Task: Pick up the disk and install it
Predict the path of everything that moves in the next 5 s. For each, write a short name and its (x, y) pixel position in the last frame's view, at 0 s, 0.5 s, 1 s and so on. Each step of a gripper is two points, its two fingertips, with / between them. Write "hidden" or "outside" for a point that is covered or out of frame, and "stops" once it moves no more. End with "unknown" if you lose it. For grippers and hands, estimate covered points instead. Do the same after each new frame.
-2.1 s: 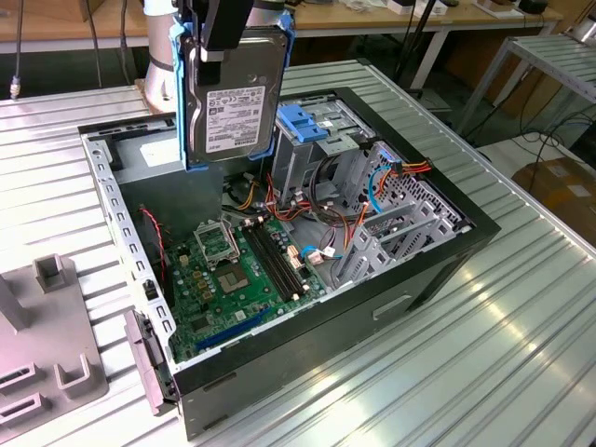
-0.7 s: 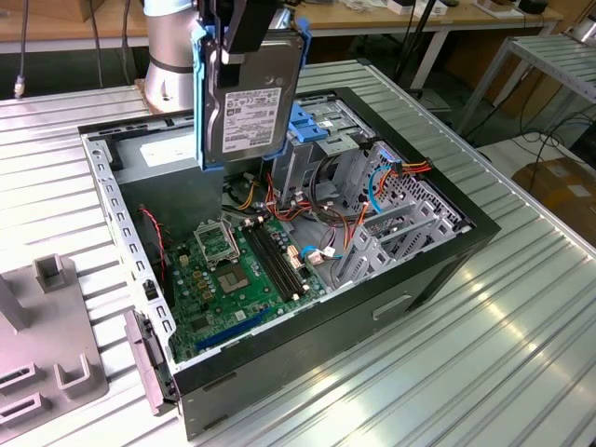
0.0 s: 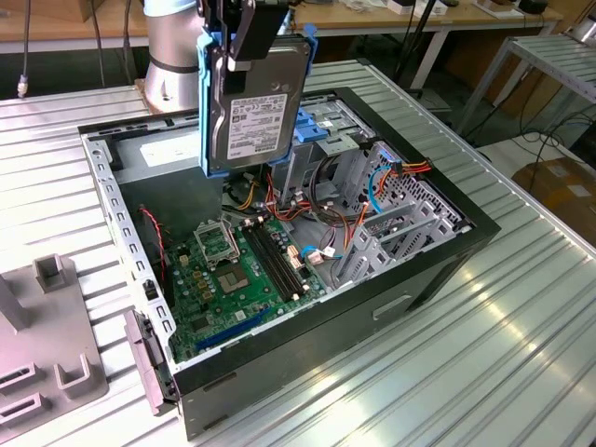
hard drive in blue caddy: (255, 102) (260, 107) (264, 111) (267, 114) (270, 117) (273, 120) (277, 124) (281, 128) (291, 131) (305, 134) (320, 137)
gripper: (228, 80)/(239, 95) (232, 85)/(244, 100) (236, 89)/(248, 104) (239, 92)/(251, 108) (242, 94)/(254, 110) (245, 97)/(257, 113) (248, 100)/(260, 116) (252, 103)/(264, 120) (256, 107)/(269, 124) (260, 109)/(273, 125) (303, 113)/(317, 129)

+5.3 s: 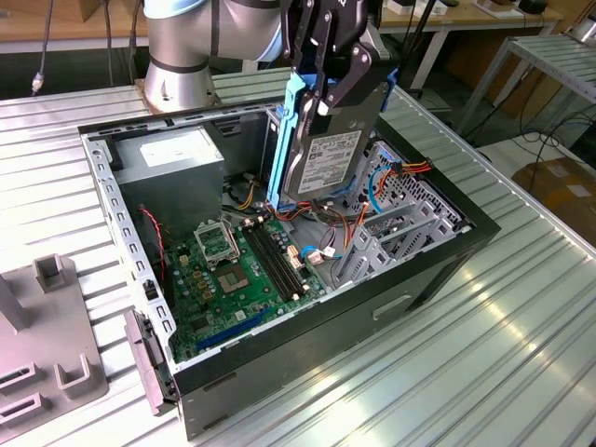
hard drive in blue caddy: (329, 139) (331, 142) (332, 142) (332, 143) (334, 144) (340, 150) (347, 158) (353, 165) (361, 167) (372, 167) (379, 165)
gripper: (307, 117)/(321, 133) (309, 119)/(323, 135) (309, 119)/(323, 136) (309, 119)/(323, 136) (309, 120)/(324, 136) (316, 127)/(331, 144) (323, 136)/(339, 153) (333, 142)/(349, 160) (340, 142)/(356, 160) (349, 140)/(366, 157) (359, 138)/(376, 154)

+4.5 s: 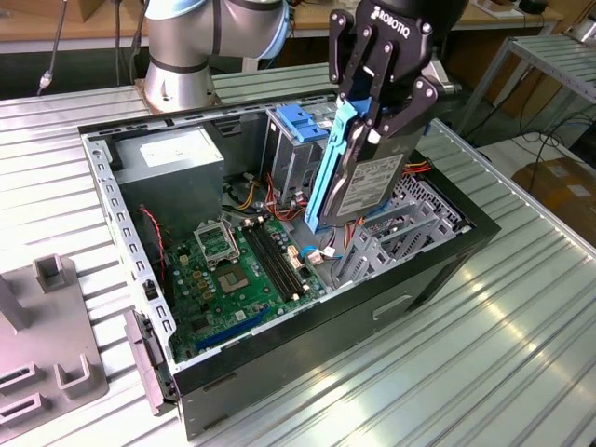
hard drive in blue caddy: (372, 167) (379, 165) (387, 163) (397, 160) (406, 158) (415, 159) (426, 162) (427, 163) (428, 165) (427, 169) (426, 171)
gripper: (349, 140)/(366, 157) (359, 138)/(376, 154) (366, 136)/(382, 153) (377, 133)/(394, 149) (386, 131)/(403, 146) (392, 133)/(409, 148) (407, 135)/(424, 150) (410, 135)/(427, 151) (413, 141)/(430, 156) stops

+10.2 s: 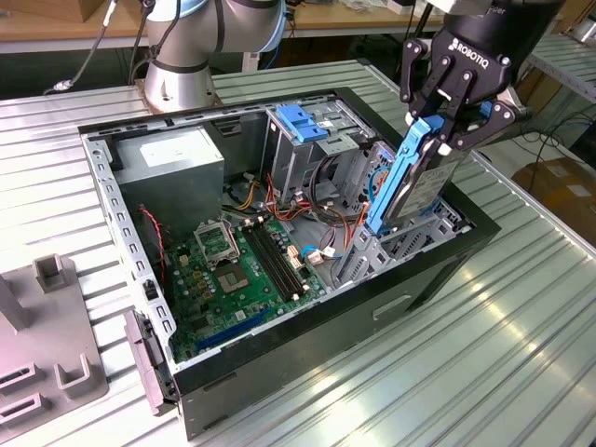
hard drive in blue caddy: (422, 172) (421, 173) (420, 175) (419, 177) (418, 178) (417, 180) stops
gripper: (413, 149)/(430, 164) (413, 150)/(429, 166) (412, 151)/(429, 166) (411, 152)/(428, 167) (410, 154)/(427, 169) (409, 155)/(425, 171) (408, 158)/(424, 173) stops

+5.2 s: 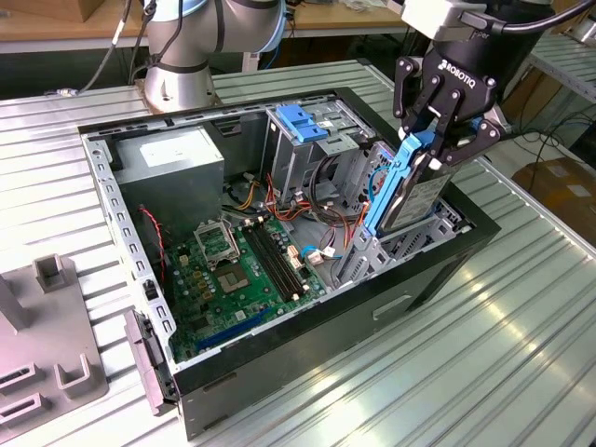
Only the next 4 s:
hard drive in blue caddy: (415, 184) (414, 186) (413, 189) (411, 191) (410, 193) (409, 195) (408, 198) (406, 200) (405, 203)
gripper: (406, 161)/(422, 177) (405, 163)/(421, 179) (404, 165)/(420, 180) (402, 168)/(418, 184) (401, 170)/(417, 185) (400, 172)/(415, 187) (398, 176)/(413, 191) (397, 178)/(412, 193) (395, 181)/(410, 196)

